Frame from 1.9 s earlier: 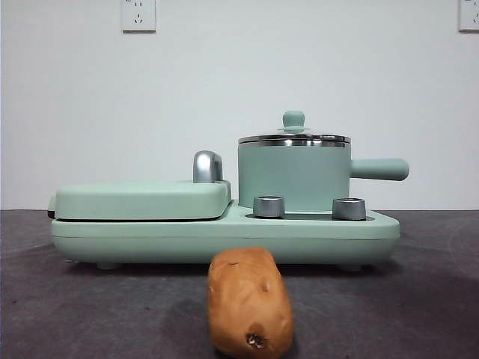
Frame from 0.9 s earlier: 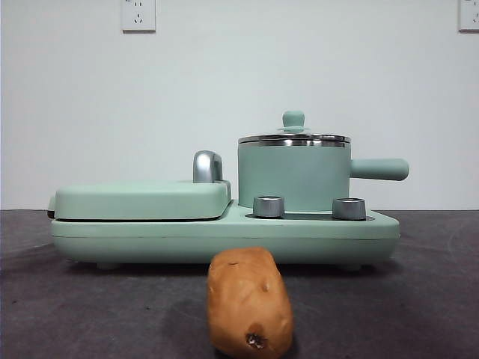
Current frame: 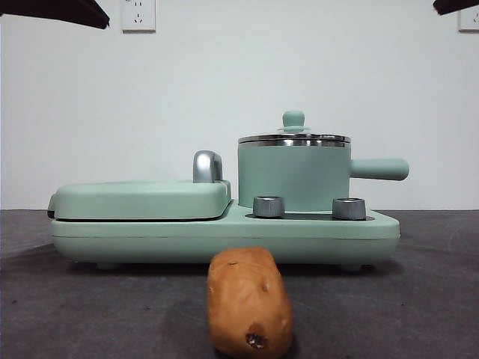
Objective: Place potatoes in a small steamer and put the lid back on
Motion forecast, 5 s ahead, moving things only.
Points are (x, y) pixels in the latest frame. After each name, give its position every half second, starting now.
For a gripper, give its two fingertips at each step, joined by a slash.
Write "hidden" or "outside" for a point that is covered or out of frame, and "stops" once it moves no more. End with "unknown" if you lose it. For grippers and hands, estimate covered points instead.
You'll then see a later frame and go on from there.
left gripper: (106, 27)/(109, 21) (97, 52)/(123, 11) (110, 50)/(145, 0) (167, 39)/(208, 0) (227, 51)/(277, 12) (260, 80)/(314, 60) (268, 114)/(322, 103) (271, 121)/(319, 112) (279, 122)/(324, 114) (284, 122)/(314, 118) (286, 123)/(307, 120)
right gripper: (433, 5)/(439, 13) (423, 8)/(446, 35) (417, 0)/(455, 45) (416, 0)/(455, 45) (412, 0)/(451, 44) (403, 0)/(442, 41) stops

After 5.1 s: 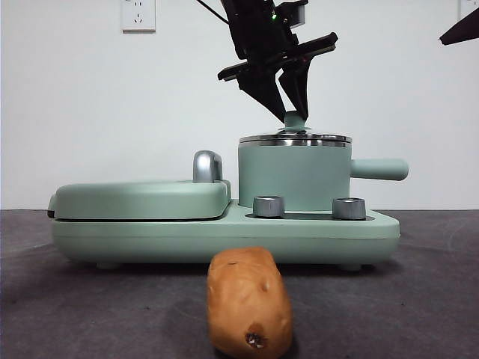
orange-brown potato: (250, 303) (250, 303) (250, 303) (250, 303) (250, 303) (250, 303) (250, 303) (250, 303) (260, 288) (240, 104) (287, 74)
glass lid with green knob: (294, 133) (291, 114) (275, 76) (215, 95) (162, 104) (120, 90) (110, 77) stops
left gripper: (286, 123)/(306, 120) (281, 101)/(301, 97) (266, 62)/(286, 57) (209, 79)/(228, 78) (158, 89)/(176, 89) (115, 75)/(133, 75) (104, 62)/(123, 62) stops
right gripper: (401, 0)/(441, 40) (401, 0)/(441, 40) (401, 0)/(441, 40) (391, 0)/(434, 42) (355, 6)/(409, 67) (292, 46)/(364, 99) (233, 180)/(330, 201) (192, 275)/(309, 271) (217, 295)/(293, 271) (211, 109)/(267, 97) (268, 75)/(306, 73)

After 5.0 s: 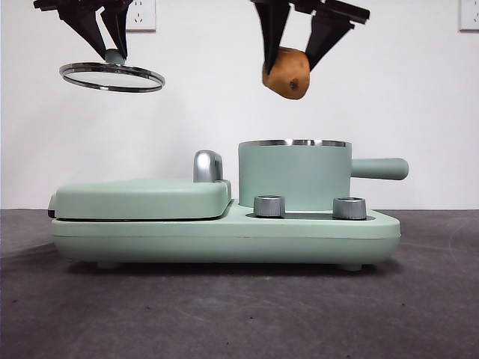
orange-brown potato: (287, 73) (289, 101) (298, 138) hidden hidden hidden hidden hidden hidden hidden hidden
glass lid with green knob: (112, 74) (112, 74) (112, 74) (114, 74) (121, 74) (129, 74) (133, 73) (153, 70) (206, 63) (267, 91) (290, 112)
left gripper: (106, 59)/(125, 59) (106, 59)/(125, 59) (106, 59)/(125, 59) (107, 59)/(126, 59) (114, 59)/(134, 58) (122, 59)/(142, 57) (126, 58)/(146, 56) (145, 55)/(166, 52) (196, 46)/(217, 43) (256, 75)/(278, 70) (279, 98)/(300, 94)
right gripper: (268, 74)/(306, 72) (272, 102)/(307, 101) (281, 139)/(313, 139) (280, 135)/(322, 141) outside outside outside outside outside outside outside

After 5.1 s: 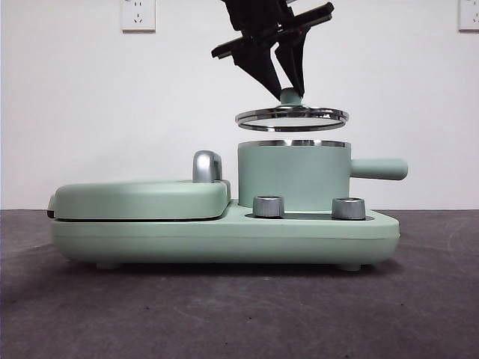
glass lid with green knob: (292, 114) (293, 124) (294, 133) stops
left gripper: (281, 100)/(302, 96) (283, 110)/(305, 107) (285, 123)/(306, 119) (285, 123)/(306, 119) (278, 123)/(310, 118) (257, 107)/(314, 96) outside outside outside outside outside

